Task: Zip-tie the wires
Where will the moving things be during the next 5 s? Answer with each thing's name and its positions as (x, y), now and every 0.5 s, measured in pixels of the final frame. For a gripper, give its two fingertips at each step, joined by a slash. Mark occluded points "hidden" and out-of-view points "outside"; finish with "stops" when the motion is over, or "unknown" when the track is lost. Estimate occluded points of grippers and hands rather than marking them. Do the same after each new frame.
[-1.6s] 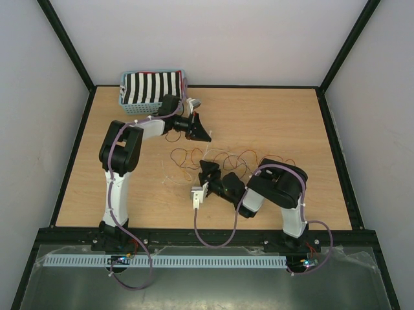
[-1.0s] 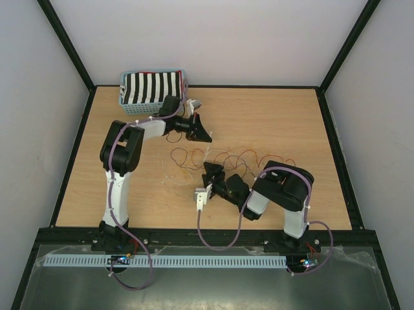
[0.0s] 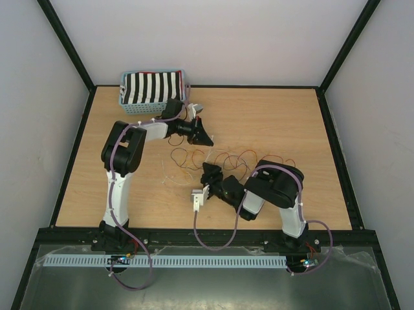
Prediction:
robot's right gripper: (202, 175)/(202, 164) (201, 174)/(202, 164) (200, 172)/(201, 164) (203, 176)/(204, 167) (205, 180)/(205, 175) (206, 182)/(206, 175) (202, 183)/(203, 173) (203, 185)/(203, 175) (201, 182)/(201, 173) (200, 179)/(200, 171) (203, 178)/(202, 169)

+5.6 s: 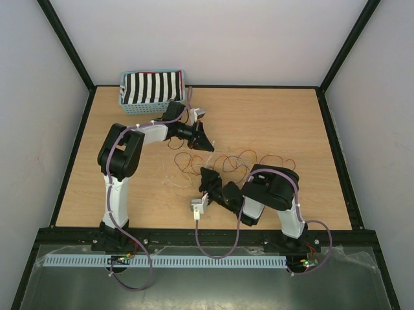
white zip tie: (210, 158) (210, 158) (210, 158) (210, 160) (210, 160) (210, 161) (208, 164) (209, 166) (209, 169) (209, 171) (208, 172)
robot's left gripper: (214, 150)/(214, 150) (214, 150)/(214, 150) (214, 151)/(214, 150) (214, 151)/(214, 150) (214, 151)/(214, 150) (214, 151)/(214, 151) (212, 155)/(212, 155) (211, 159)/(211, 159) (211, 162)/(211, 162) (208, 169)/(209, 170) (209, 166)/(210, 166)
robot's right gripper: (201, 178)/(200, 169) (200, 180)/(199, 171) (199, 181)/(198, 174) (198, 182)/(197, 176) (197, 182)/(197, 179) (198, 182)/(198, 182) (196, 180)/(196, 180) (201, 181)/(201, 181) (208, 183)/(208, 183) stops

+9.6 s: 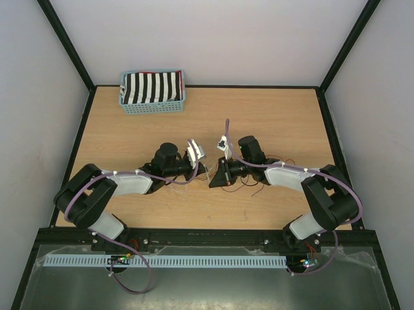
robot's right gripper: (209, 186)/(209, 186) (209, 185)/(209, 185) (209, 181)/(209, 181) (208, 181)/(208, 181) (207, 178)/(207, 178) (206, 176)/(206, 176) (206, 175)/(206, 175) stops

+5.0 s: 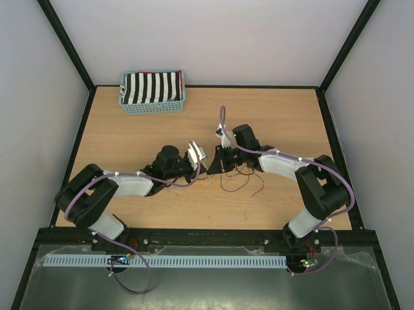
robot's right gripper: (208, 172)/(208, 172) (207, 173)/(207, 173) (206, 172)/(208, 172) (205, 171)/(206, 170) (204, 164)/(207, 163) (203, 163)/(206, 162) (202, 163)/(205, 162) (202, 163)/(204, 163) (203, 163)/(203, 163) (201, 157)/(201, 157) (200, 151)/(202, 151)

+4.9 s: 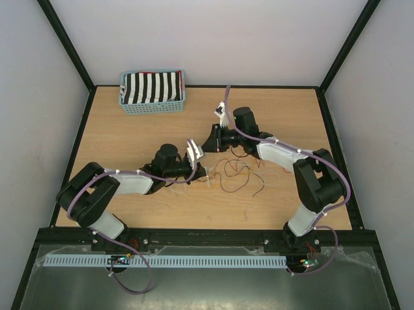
robot's right gripper: (200, 150)/(201, 150) (208, 164)/(213, 162) (209, 174)/(213, 173) (206, 175)/(209, 174) (206, 175)/(206, 175) (205, 173)/(205, 173) (205, 171)/(205, 171) (207, 174)/(207, 174) (205, 173)/(205, 173) (206, 174)/(208, 172) (205, 163)/(208, 160)

